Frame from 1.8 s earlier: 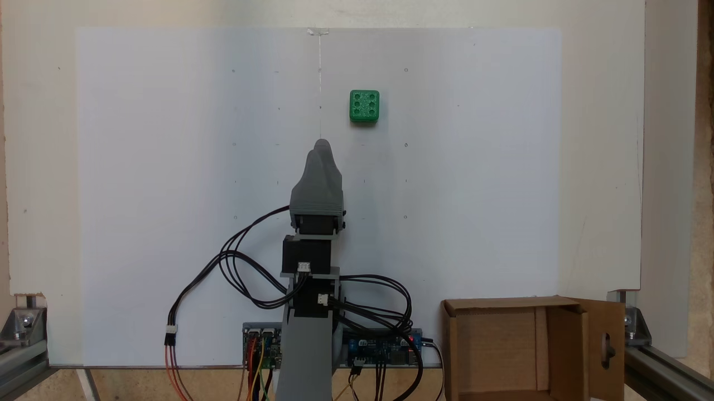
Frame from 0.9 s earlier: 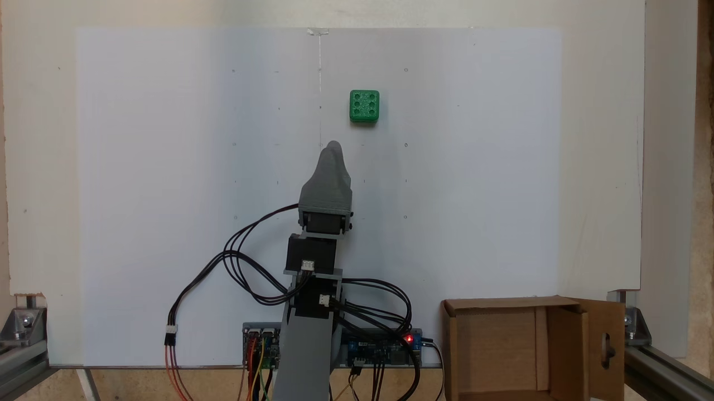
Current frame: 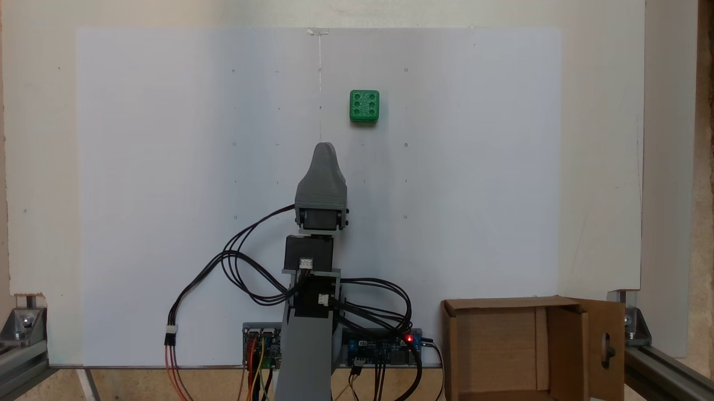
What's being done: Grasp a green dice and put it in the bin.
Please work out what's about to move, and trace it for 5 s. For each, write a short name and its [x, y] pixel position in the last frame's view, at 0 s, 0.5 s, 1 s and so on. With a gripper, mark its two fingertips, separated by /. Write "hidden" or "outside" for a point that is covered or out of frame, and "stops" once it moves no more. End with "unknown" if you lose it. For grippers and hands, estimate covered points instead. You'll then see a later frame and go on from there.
gripper: [322, 149]/[324, 151] [328, 116]/[329, 132] [345, 122]/[339, 157] [365, 139]/[350, 185] [379, 98]/[366, 149] [375, 91]/[368, 143] [381, 69]/[374, 117] [376, 69]/[370, 116] stops

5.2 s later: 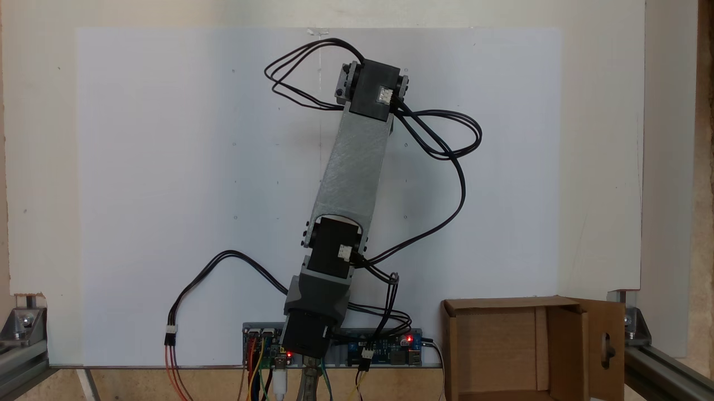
gripper: [372, 72]/[367, 116] [373, 75]/[368, 116] [376, 83]/[366, 122] [379, 75]/[368, 115] [374, 74]/[366, 115] [373, 73]/[366, 114] [372, 74]/[366, 115] [371, 79]/[365, 116] [367, 90]/[363, 115] [365, 95]/[362, 116] [368, 84]/[364, 108]

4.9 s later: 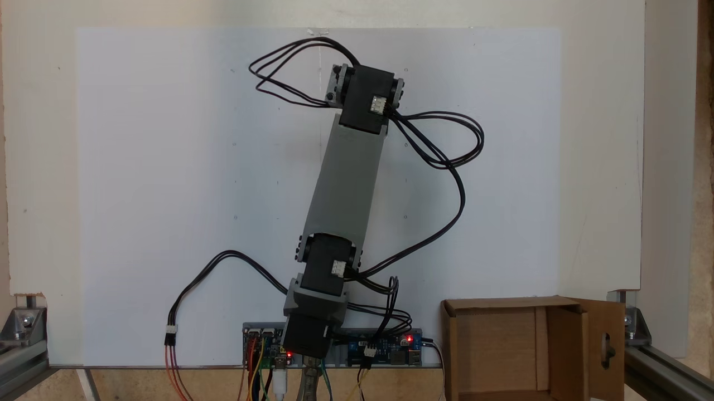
green dice: hidden hidden [540, 323] [526, 360] [532, 362] hidden [518, 364] stops
gripper: [366, 91]/[363, 114] [418, 89]/[409, 114] [568, 250]/[541, 260] [557, 372]/[531, 372] [554, 366]/[526, 367] [640, 361]/[586, 358] [546, 81]/[498, 121] [326, 54]/[323, 98] [303, 84]/[306, 110] [310, 107]/[312, 117] [315, 154]/[317, 146]

